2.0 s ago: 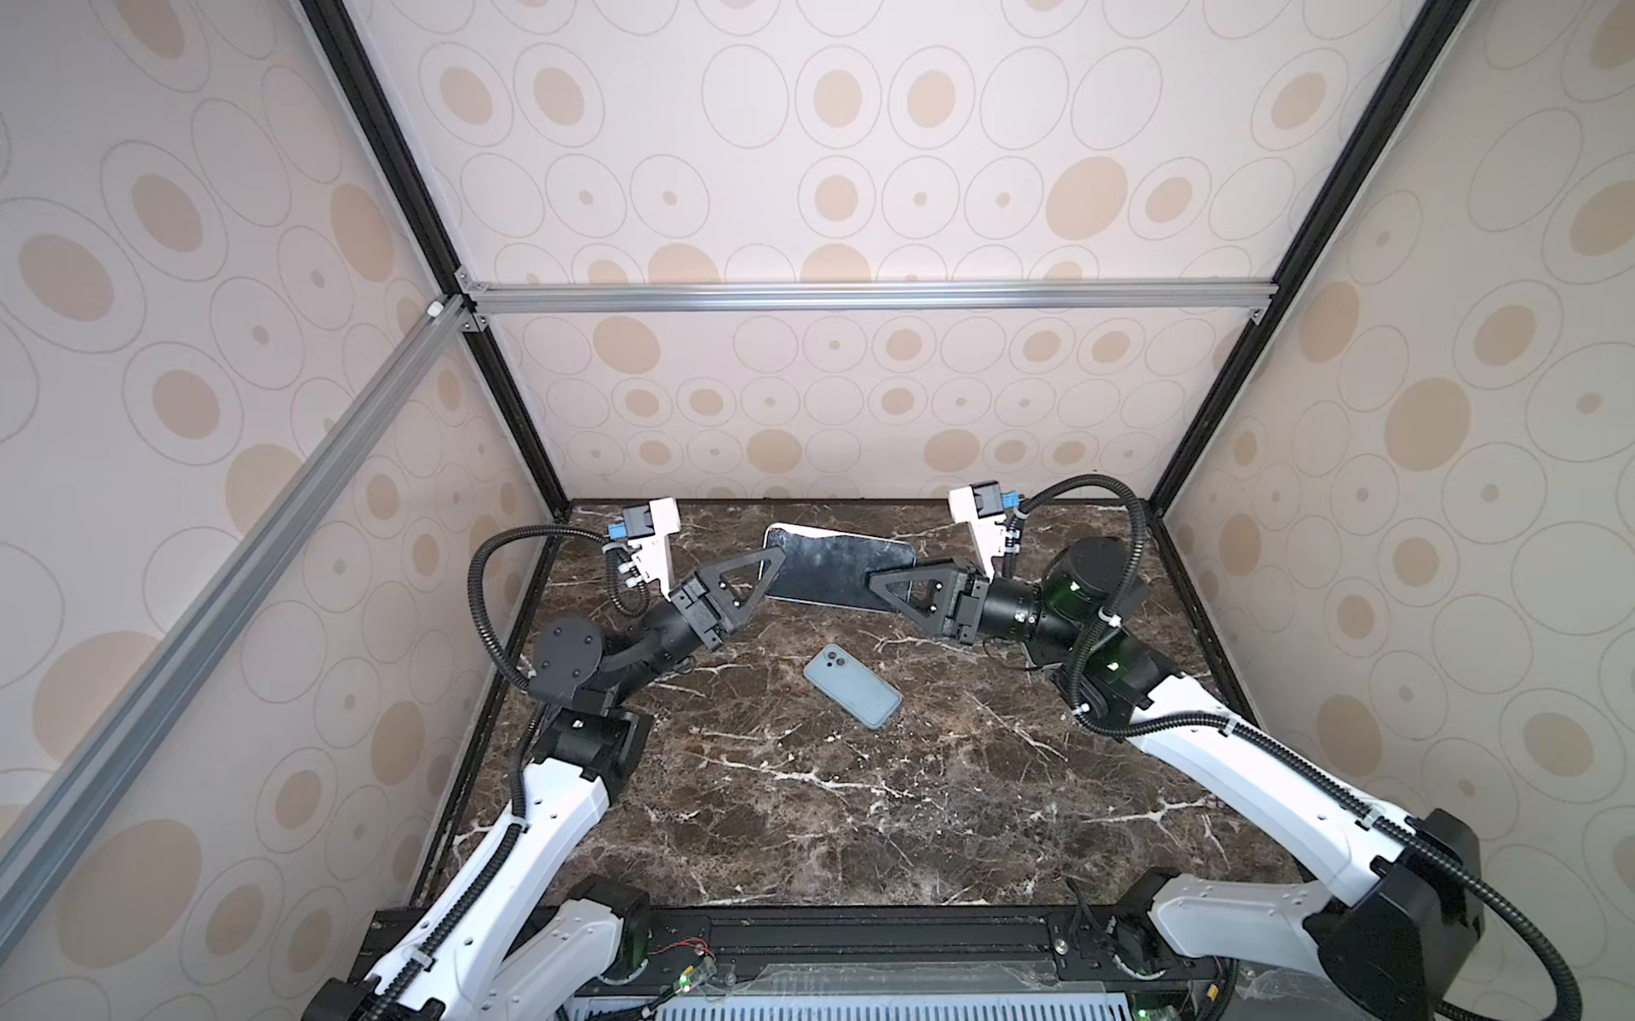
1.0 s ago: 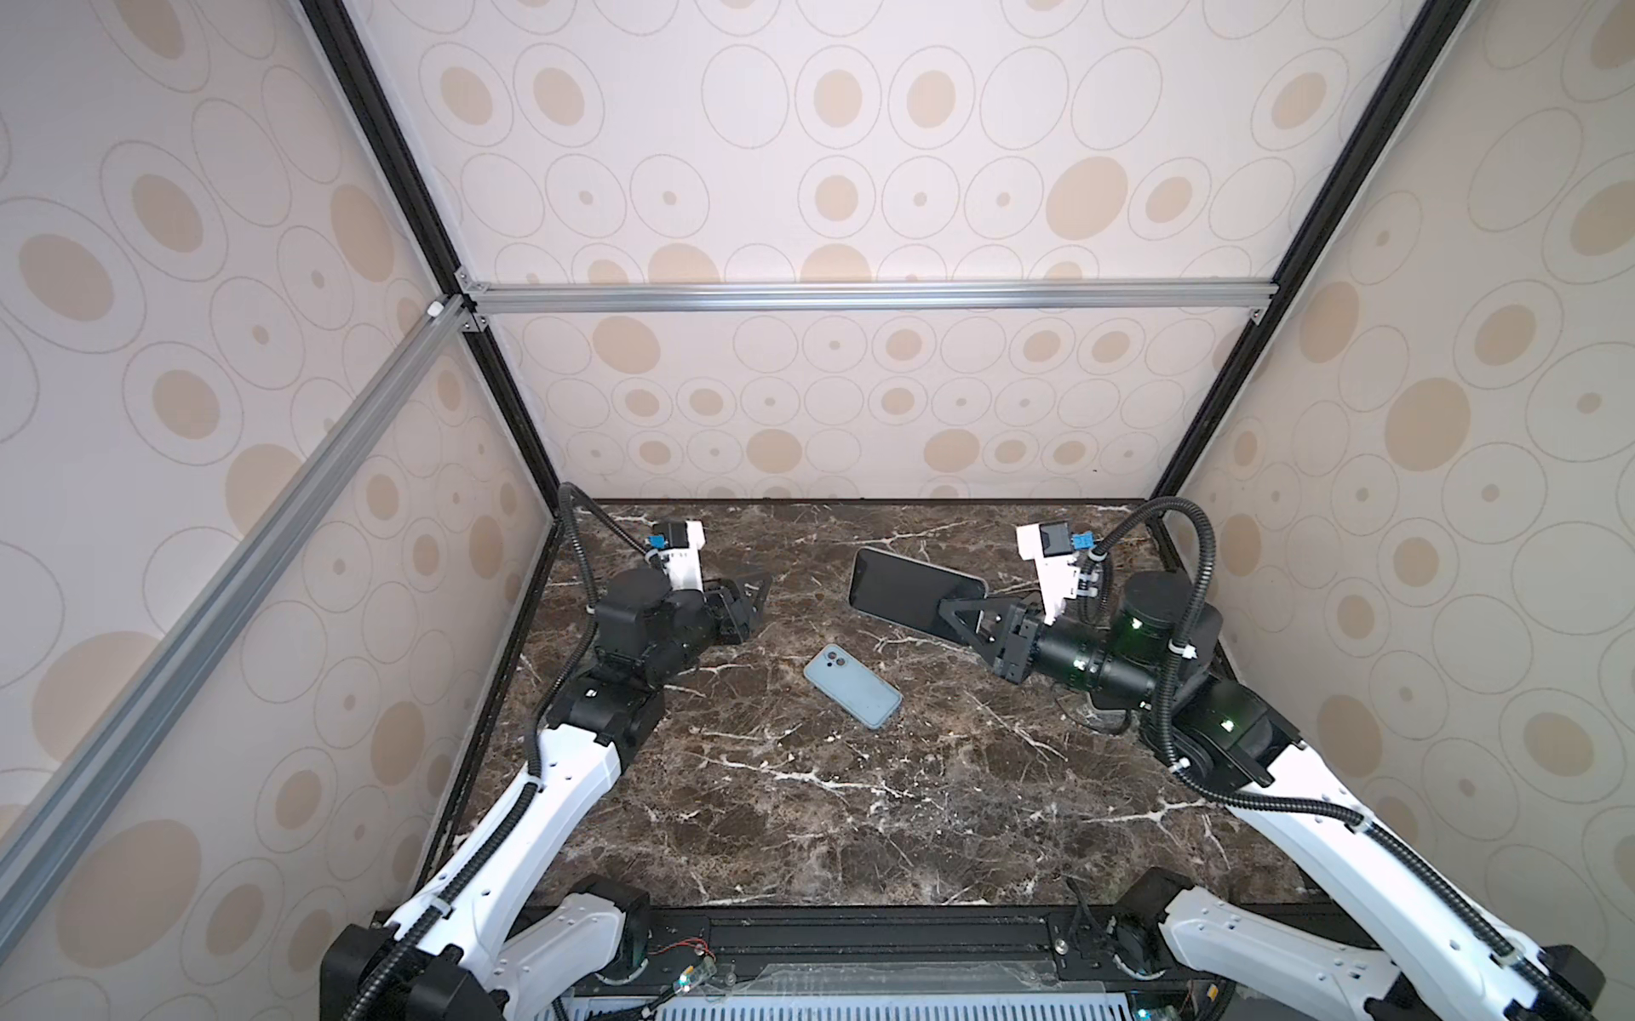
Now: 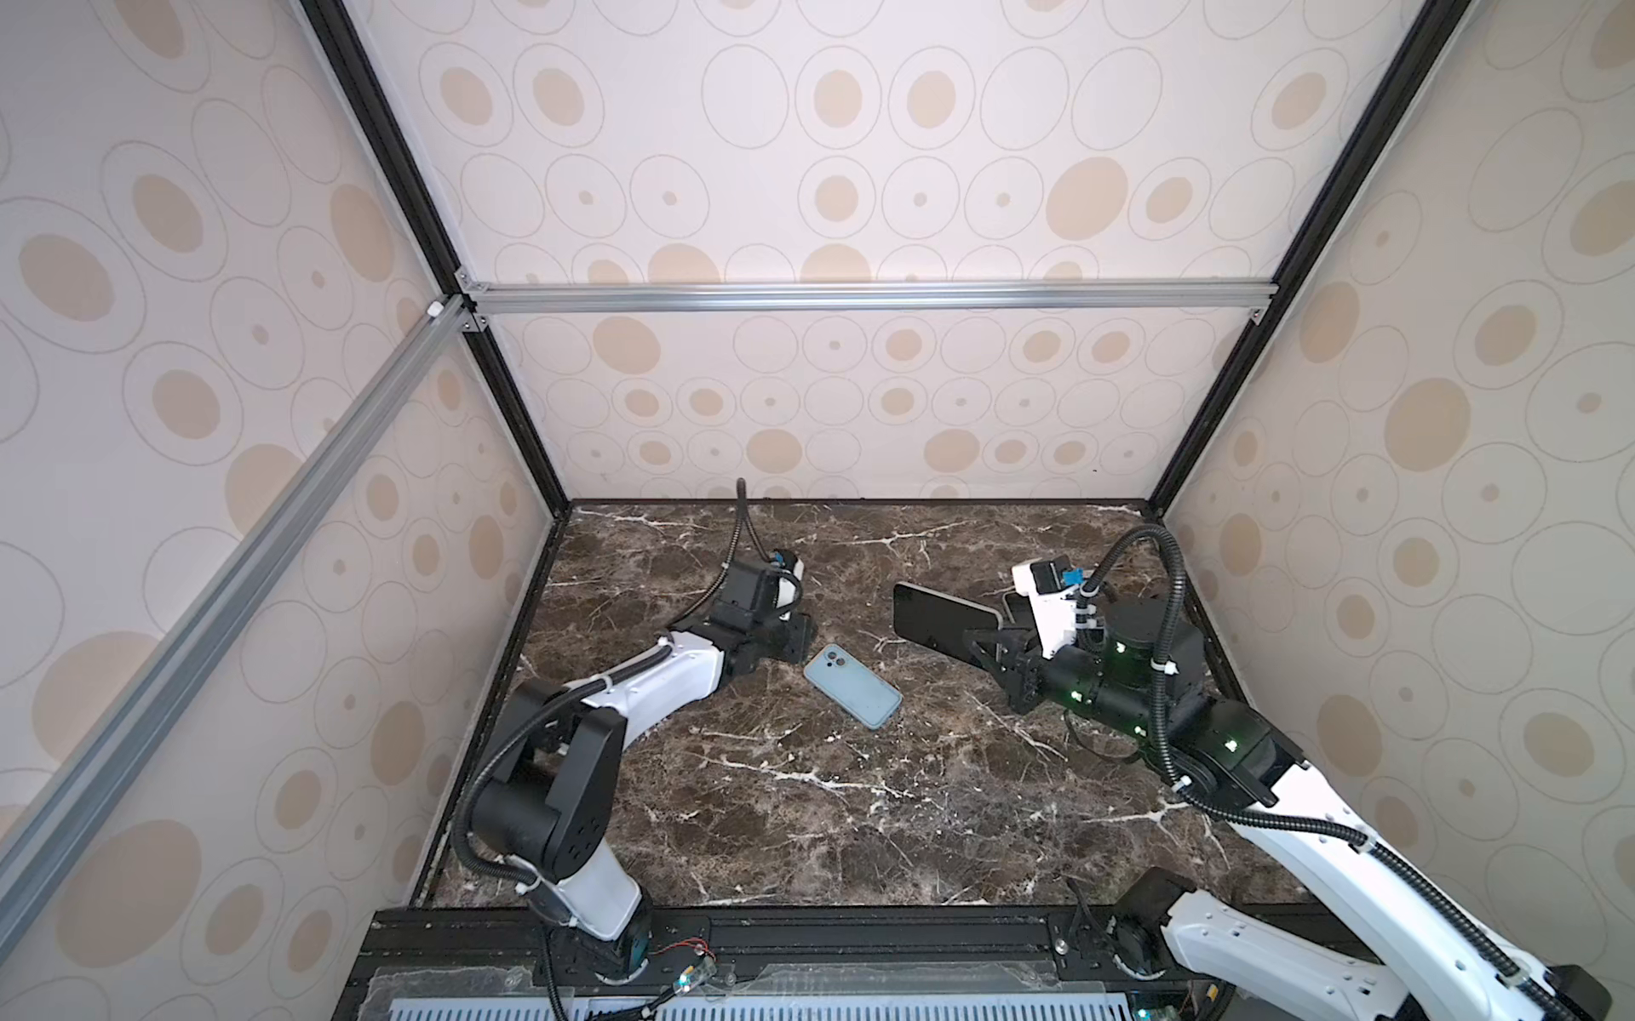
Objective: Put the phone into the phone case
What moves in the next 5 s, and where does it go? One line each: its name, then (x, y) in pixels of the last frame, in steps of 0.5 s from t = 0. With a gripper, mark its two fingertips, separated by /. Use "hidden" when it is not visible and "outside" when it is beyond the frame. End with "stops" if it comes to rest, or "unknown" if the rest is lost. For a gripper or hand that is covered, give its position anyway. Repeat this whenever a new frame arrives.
black smartphone: (948, 625) (938, 628) (955, 602) (973, 620) (971, 625) (968, 641) (924, 668) (897, 685) (886, 692) (908, 704) (903, 710)
light blue phone case: (853, 687) (853, 687) (853, 687) (853, 687) (856, 699) (869, 710) stops
robot's left gripper: (790, 625)/(817, 631) (812, 635)/(834, 640) (821, 610)/(843, 615) (806, 657)/(827, 662) (804, 696)/(827, 701) (837, 732)/(862, 736) (800, 690)/(828, 693) (800, 676)/(825, 676) (822, 693)/(844, 693) (820, 696)/(843, 696) (828, 709)/(848, 707)
robot's right gripper: (968, 635)/(971, 633) (952, 627)/(955, 625) (975, 612)/(979, 611) (991, 629)/(994, 628) (988, 634)/(991, 632) (984, 646)/(987, 645) (927, 670)/(930, 670) (900, 683)/(903, 684) (891, 692)/(894, 694) (921, 707)/(923, 708) (910, 711)/(912, 713)

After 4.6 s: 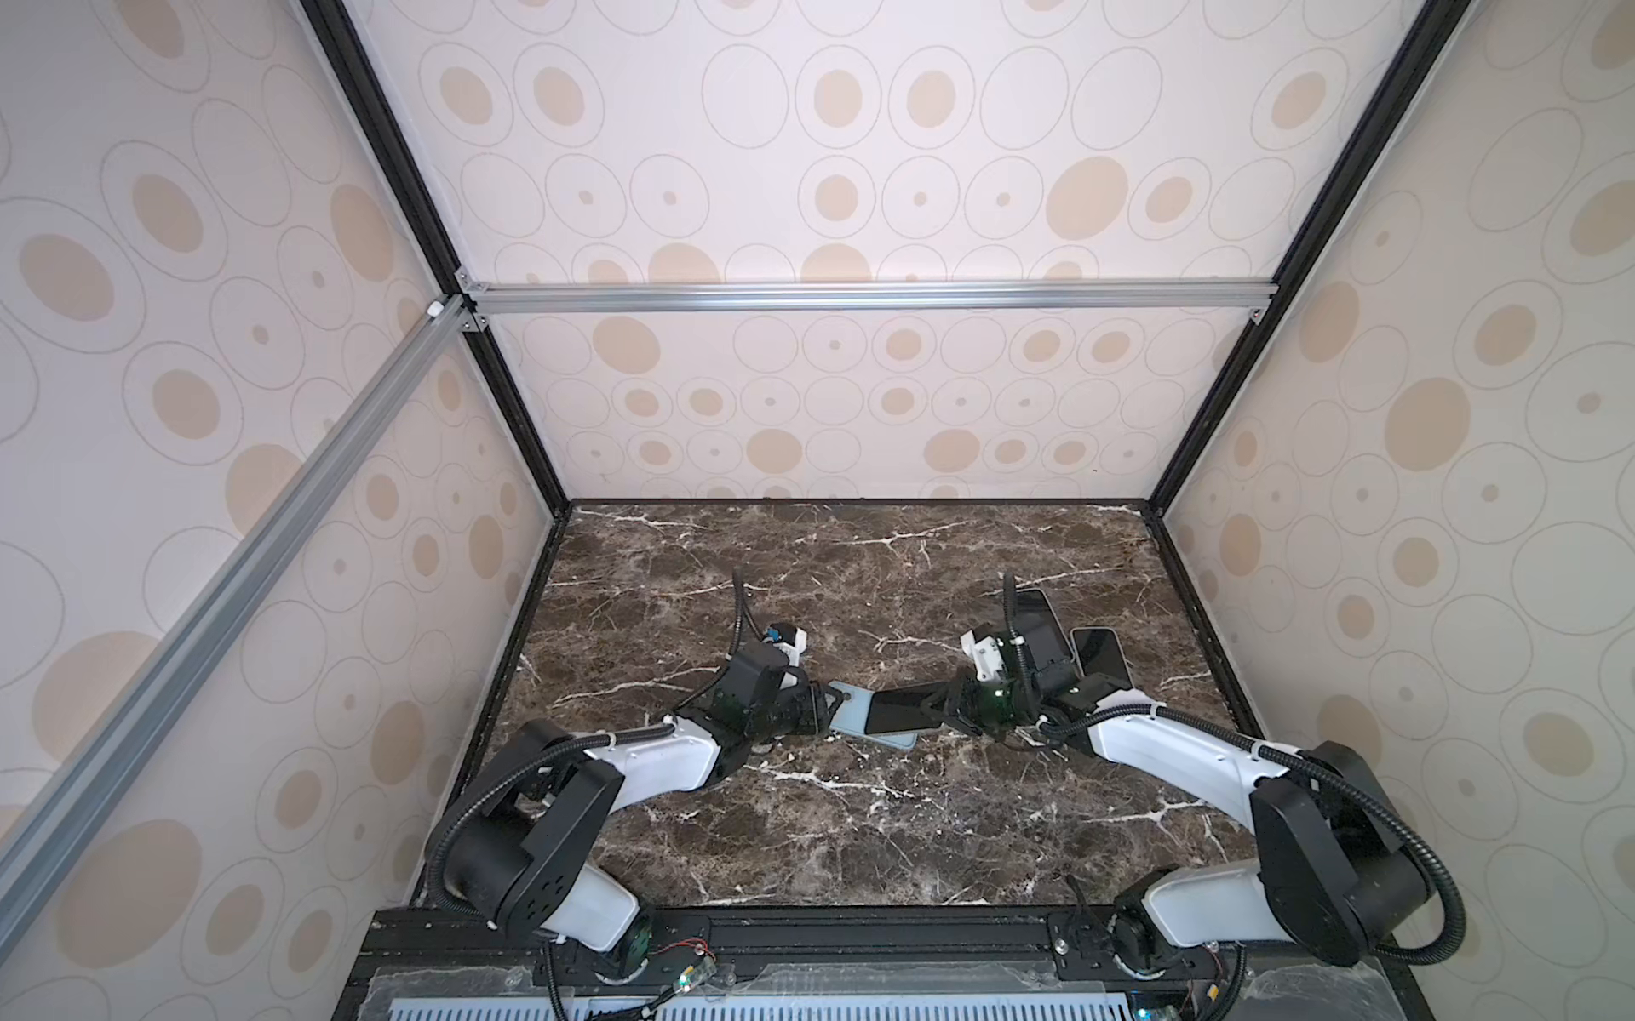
black smartphone: (912, 707) (901, 711) (891, 715) (889, 715) (885, 713) (881, 713) (879, 716) (880, 726) stops
robot's left gripper: (819, 699)/(842, 698) (831, 716)/(851, 714) (821, 706)/(844, 704) (810, 717)/(834, 715) (828, 735)/(851, 735) (832, 721)/(855, 720) (832, 716)/(855, 715) (826, 721)/(849, 719) stops
robot's right gripper: (922, 708)/(924, 710) (908, 712)/(911, 714) (907, 715)/(909, 717) (906, 717)/(908, 719) (903, 714)/(905, 716) (897, 717)/(899, 719) (894, 722)/(896, 724) (892, 727)/(895, 730) (905, 729)/(923, 738) (925, 736)/(937, 740) (920, 751)/(923, 752)

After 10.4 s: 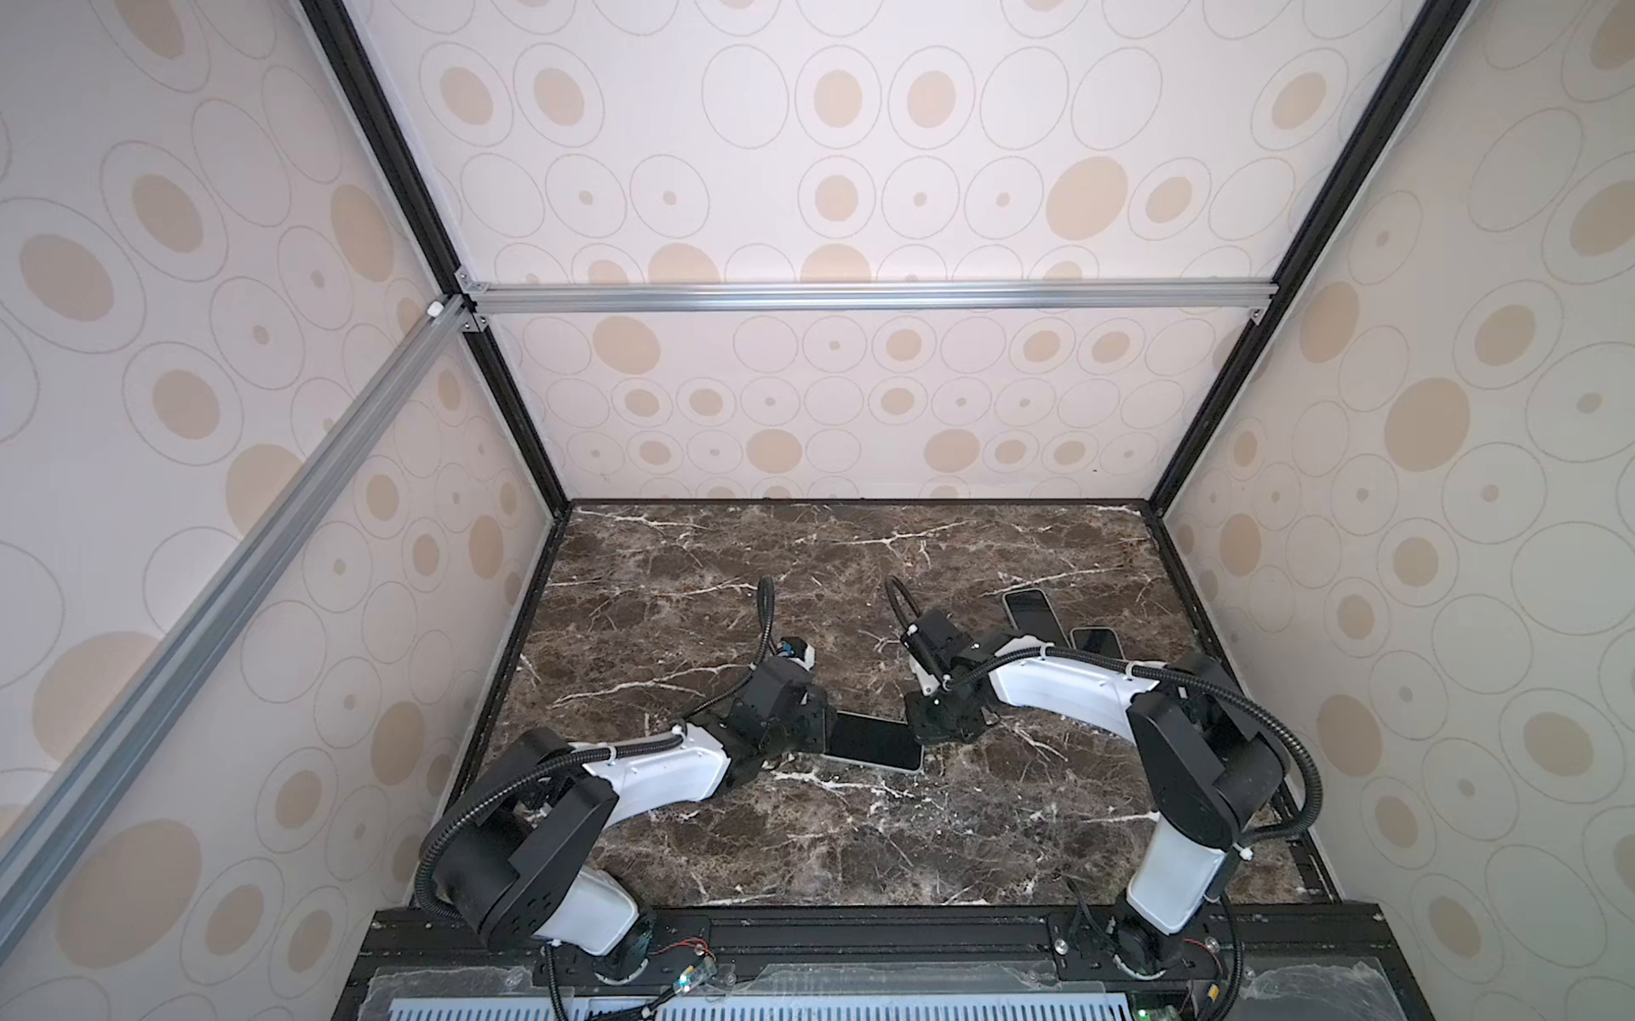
black smartphone: (874, 740) (874, 740) (872, 740) (871, 740) (871, 742) (869, 747) (876, 731) (908, 686) (925, 652) (932, 637) (932, 636)
light blue phone case: (874, 743) (874, 743) (872, 743) (871, 743) (871, 744) (869, 747) (876, 731) (908, 686) (925, 652) (932, 637) (932, 636)
robot's left gripper: (815, 713)/(833, 714) (811, 730)/(829, 731) (808, 725)/(826, 726) (771, 681)/(796, 683) (742, 686)/(771, 692) (741, 691)/(770, 699) (739, 691)/(768, 699) (740, 691)/(769, 698) (741, 686)/(770, 691) (739, 679)/(768, 683) (725, 672)/(755, 672)
robot's right gripper: (915, 736)/(925, 735) (916, 736)/(920, 736) (910, 733)/(920, 732) (867, 727)/(901, 696) (864, 771)/(887, 721) (861, 771)/(878, 726) (865, 752)/(887, 715) (894, 695)/(928, 673) (909, 655)/(946, 643) (910, 640)/(947, 631) (909, 637)/(951, 630)

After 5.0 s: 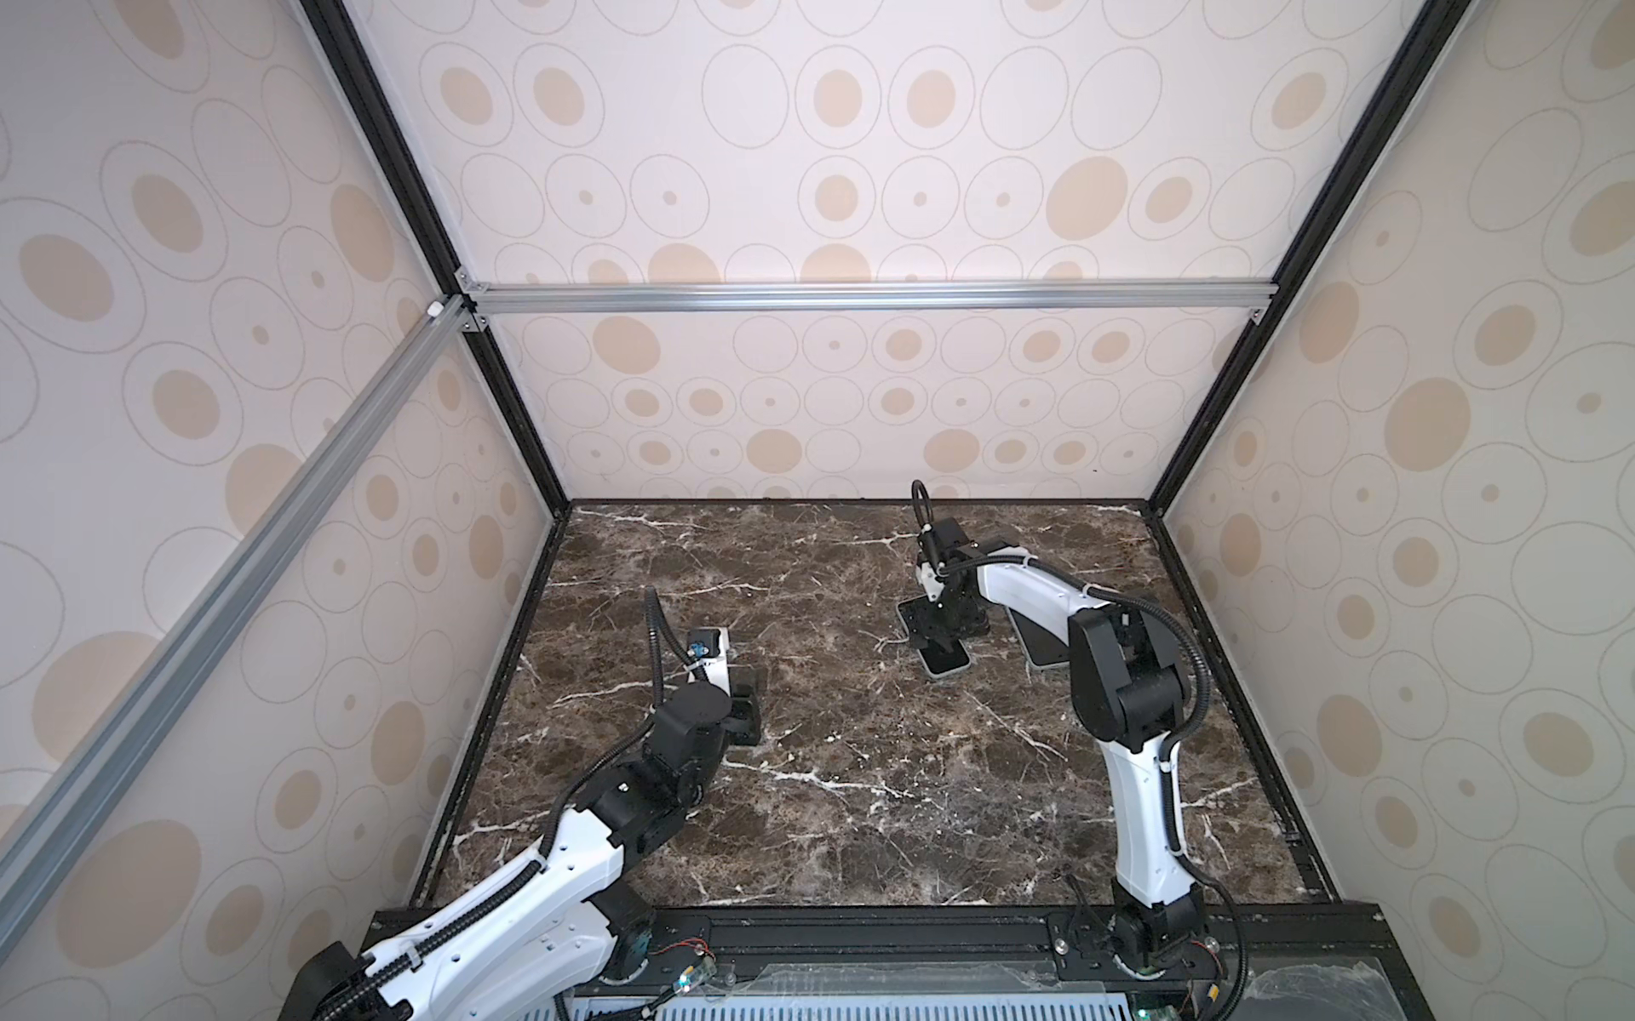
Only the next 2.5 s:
robot's left gripper: (725, 672)/(755, 672) (681, 650)/(719, 645) (598, 656)/(645, 643) (616, 654)/(668, 650) (597, 645)/(665, 634) (596, 642)/(663, 629)
robot's right gripper: (909, 637)/(951, 630) (930, 606)/(979, 599) (1061, 659)/(1128, 658) (1028, 652)/(1084, 643) (1014, 645)/(1068, 633) (1029, 640)/(1086, 635)

